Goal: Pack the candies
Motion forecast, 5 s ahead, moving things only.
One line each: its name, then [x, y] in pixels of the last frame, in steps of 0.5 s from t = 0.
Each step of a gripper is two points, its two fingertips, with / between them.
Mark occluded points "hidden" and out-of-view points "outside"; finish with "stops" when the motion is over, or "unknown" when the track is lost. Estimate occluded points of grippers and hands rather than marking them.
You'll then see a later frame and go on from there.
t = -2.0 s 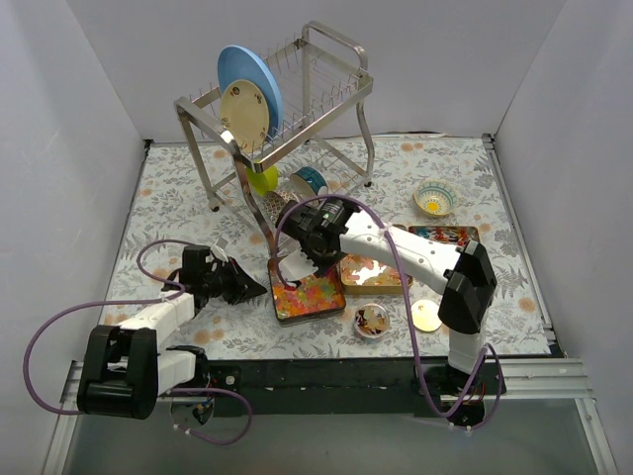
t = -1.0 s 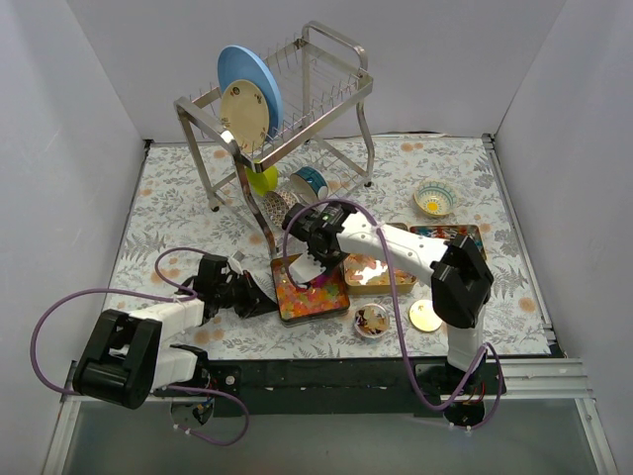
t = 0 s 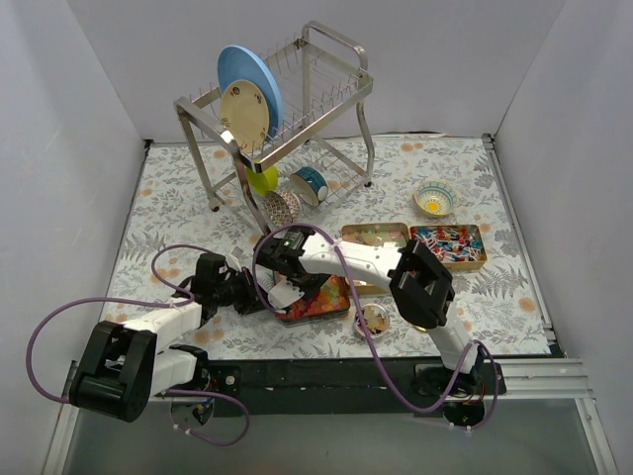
magenta plastic scoop: [313, 289] [320, 294] [317, 291] [333, 269] [372, 277] [403, 289] [408, 291] [406, 294] [404, 296] [412, 287] [443, 262]
robot's left gripper: [277, 302]/[278, 301] [273, 300]/[274, 299] [269, 286]/[270, 286] [268, 267]/[269, 266] [265, 268]/[271, 266] [265, 267]/[270, 264] [262, 263]/[267, 261] [259, 264]/[265, 261] [257, 265]/[263, 262] [253, 265]/[260, 262] [249, 255]/[257, 251]
robot's right gripper: [332, 272]/[325, 266] [337, 292]/[331, 284] [338, 290]/[333, 283] [348, 279]/[344, 271] [394, 274]/[391, 265] [431, 282]/[426, 273] [440, 273]/[434, 264] [434, 272]/[427, 264] [432, 269]/[425, 261] [437, 271]/[431, 262] [479, 263]/[483, 254]

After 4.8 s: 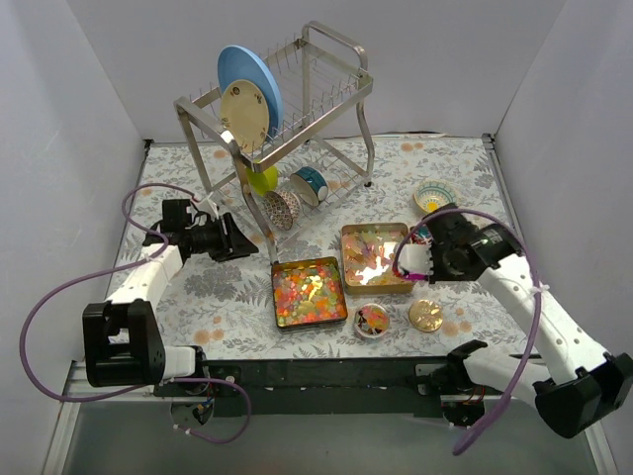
magenta plastic scoop: [427, 269] [473, 247] [492, 231] [483, 226] stops
robot's left gripper: [250, 253]/[258, 249] [248, 253]/[256, 248] [247, 253]/[255, 249] [244, 255]/[254, 252] [245, 260]/[262, 258] [244, 261]/[260, 272] [243, 260]/[260, 272] [244, 260]/[261, 270] stops
robot's right gripper: [462, 271]/[462, 260] [512, 250]/[521, 246] [497, 252]/[505, 250] [481, 245]/[498, 240] [468, 247]/[482, 228] [431, 317]/[420, 293] [434, 326]/[417, 301] [435, 327]/[415, 298] [438, 334]/[417, 305] stops

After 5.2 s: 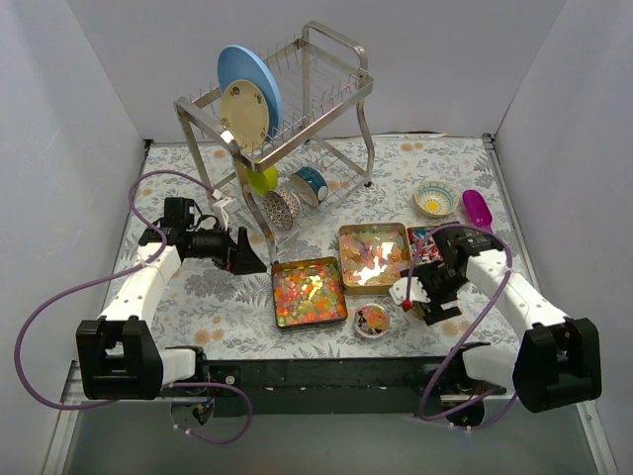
round gold lid: [426, 306] [389, 314] [373, 318] [373, 319] [376, 320] [382, 320] [390, 318] [398, 315] [401, 315] [404, 317] [409, 318]
robot's left gripper: [251, 260]/[267, 268] [255, 259]/[271, 270] [253, 262]/[270, 275] [253, 264]/[270, 275] [253, 263]/[269, 275] [252, 263]/[269, 277] [253, 263]/[269, 278] [304, 275]/[305, 307] [348, 330]/[344, 369] [375, 311]/[383, 348] [380, 314]/[389, 349]
robot's right gripper: [433, 318]/[417, 288] [394, 321]/[374, 292] [383, 330]/[363, 303] [384, 330]/[364, 303] [384, 330]/[365, 302] [390, 336]/[374, 304] [394, 337]/[383, 303] [401, 332]/[395, 298] [402, 333]/[400, 299] [403, 336]/[404, 303] [409, 337]/[410, 304]

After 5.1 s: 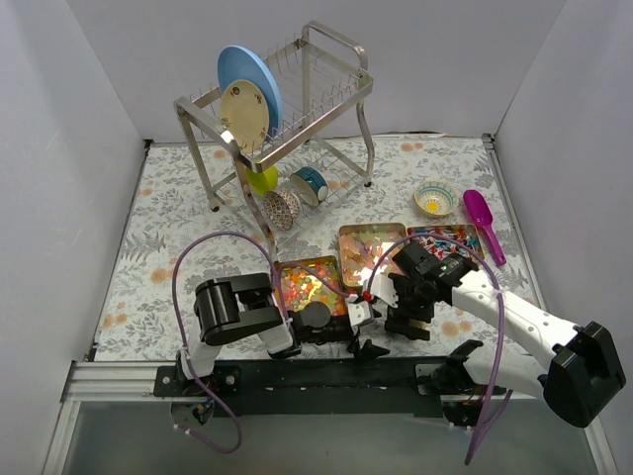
square tin of multicoloured candies: [308, 291] [308, 291] [308, 291] [306, 292] [303, 293] [302, 293] [301, 293] [301, 293] [301, 293] [295, 293] [292, 293]
round gold lid: [409, 318] [421, 319] [425, 319] [414, 320] [413, 320] [414, 322] [415, 321] [416, 320] [419, 322] [415, 322] [401, 317]
robot's left gripper: [382, 315]/[391, 350] [389, 309]/[403, 342] [395, 307]/[410, 340] [373, 317]/[385, 352] [370, 321]/[380, 357] [380, 304]/[392, 337] [384, 293]/[401, 315] [388, 297]/[407, 317] [392, 297]/[411, 317] [379, 302]/[396, 320] [369, 282]/[382, 307]
robot's right gripper: [410, 337]/[411, 303] [421, 336]/[425, 302] [429, 336]/[435, 302] [414, 340]/[416, 306] [414, 338]/[416, 304] [415, 341]/[417, 306] [415, 341]/[418, 307] [415, 338]/[421, 304] [418, 338]/[424, 304] [412, 340]/[418, 305] [405, 338]/[410, 303]

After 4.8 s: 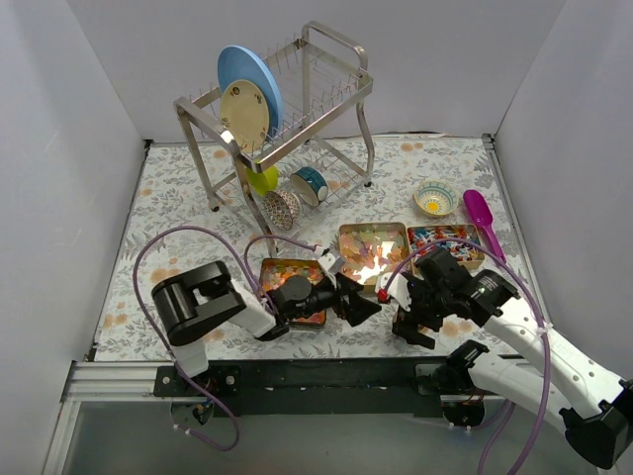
round gold lid: [412, 323] [387, 310] [366, 302] [359, 312] [353, 318] [350, 310] [348, 296] [352, 265] [362, 249] stops
robot's left gripper: [365, 288]/[382, 307] [353, 262]/[366, 291] [317, 254]/[334, 275] [322, 297]/[322, 298] [341, 307]/[342, 307] [345, 311]/[346, 311] [348, 311]/[350, 312] [317, 257]/[338, 270] [330, 235]/[335, 250] [337, 216]/[347, 228] [353, 226]/[362, 241]
robot's right gripper: [408, 340]/[413, 305] [397, 325]/[402, 290] [367, 320]/[368, 288] [358, 340]/[360, 307] [355, 337]/[358, 304] [349, 331]/[355, 299] [342, 318]/[350, 285] [344, 290]/[353, 255] [360, 261]/[373, 224] [357, 265]/[366, 225] [352, 263]/[361, 225]

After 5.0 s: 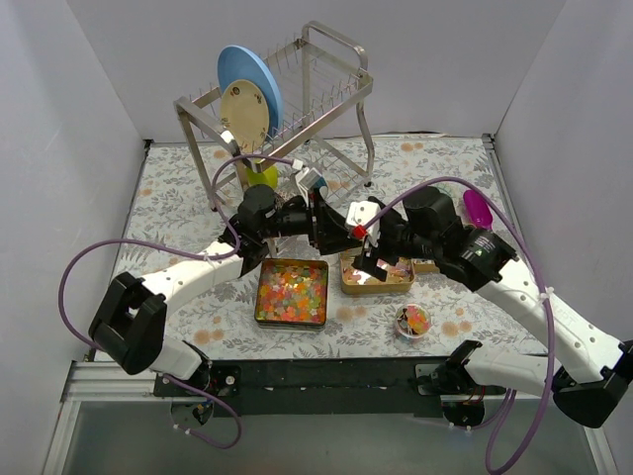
round gold lid: [360, 248] [350, 288] [343, 312] [343, 312] [343, 311] [343, 310] [369, 259] [400, 209] [389, 211] [378, 217] [378, 219]
robot's left gripper: [355, 227]/[363, 242] [344, 227]/[356, 245] [326, 253]/[336, 277] [307, 241]/[320, 262] [302, 234]/[316, 255] [303, 233]/[316, 253] [328, 207]/[342, 217] [377, 161]/[388, 160] [361, 181]/[372, 192] [369, 195]/[379, 202] [366, 211]/[373, 214]
robot's right gripper: [351, 263]/[361, 224] [352, 259]/[363, 221] [360, 296]/[360, 275] [360, 331]/[355, 322] [356, 332]/[351, 323] [354, 326]/[354, 326] [361, 281]/[361, 281] [397, 222]/[397, 222] [384, 223]/[384, 223] [376, 233]/[376, 233] [377, 234]/[377, 234]

